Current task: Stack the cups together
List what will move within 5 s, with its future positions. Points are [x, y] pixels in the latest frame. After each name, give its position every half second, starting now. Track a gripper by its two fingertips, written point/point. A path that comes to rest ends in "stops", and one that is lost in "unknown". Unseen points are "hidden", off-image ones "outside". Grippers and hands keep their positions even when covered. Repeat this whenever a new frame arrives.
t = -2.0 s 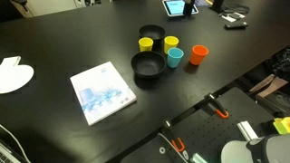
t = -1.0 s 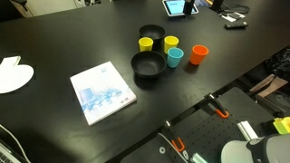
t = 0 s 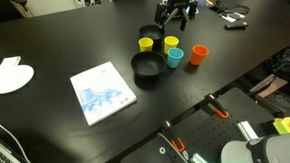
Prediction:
yellow cup: [171, 45] [171, 45] [171, 45] [171, 45] [171, 45] [173, 42] [175, 39] [182, 30] [186, 34] [176, 42] [177, 44]
gripper: [181, 29]/[162, 33] [177, 31]/[161, 34] [175, 36]/[160, 39] [174, 41]/[160, 44] [171, 45]/[163, 48] [168, 47]/[167, 47] [169, 45]/[168, 45] [174, 31]/[173, 31] [178, 36]/[177, 36] [168, 43]/[167, 43] [170, 45]/[168, 45]

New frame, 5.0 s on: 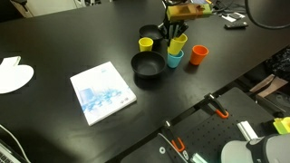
yellow cup: [177, 44] [180, 43] [183, 46] [181, 47] [179, 50] [177, 53] stops
gripper: [170, 45]/[168, 45] [174, 44]/[172, 44] [175, 47]/[174, 47] [174, 48]/[172, 49] [178, 44]/[166, 47] [195, 31]/[177, 31] [199, 36]/[181, 35] [200, 43]/[183, 40] [200, 47]/[184, 43] [202, 51]/[186, 47] [197, 54]/[189, 52]

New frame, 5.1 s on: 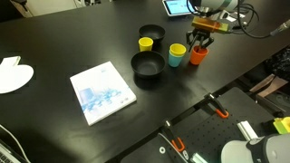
orange cup: [199, 55] [201, 54] [203, 51] [202, 41] [194, 36] [186, 39] [181, 41] [180, 45] [178, 49] stops
gripper: [196, 54]/[189, 52] [194, 53]/[193, 52] [196, 52]/[195, 51] [196, 40]/[195, 40] [183, 37]/[182, 38] [174, 42]/[172, 42] [173, 44]/[172, 44] [174, 44]/[173, 44] [178, 41]/[168, 44] [171, 41]/[153, 45] [163, 45]/[147, 51]

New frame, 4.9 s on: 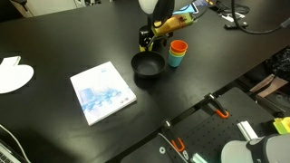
yellow cup: [146, 46] [146, 46] [146, 46] [146, 46] [146, 46] [146, 46] [147, 43] [150, 36] [158, 24] [174, 18] [180, 23]
gripper: [163, 45]/[147, 51] [160, 46]/[145, 53] [148, 43]/[134, 50] [144, 42]/[132, 49] [144, 45]/[134, 51] [140, 48]/[137, 50] [142, 46]/[141, 47] [144, 38]/[143, 39] [151, 25]/[150, 26] [167, 17]/[166, 18] [177, 25]/[176, 26]

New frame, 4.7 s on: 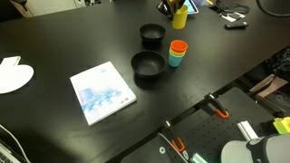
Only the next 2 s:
yellow cup: [180, 17] [181, 26] [182, 35] [180, 42] [179, 46]
gripper: [173, 18]/[172, 19] [177, 29]/[176, 29] [174, 36]/[173, 37] [174, 36]/[169, 38] [181, 28]/[166, 33]

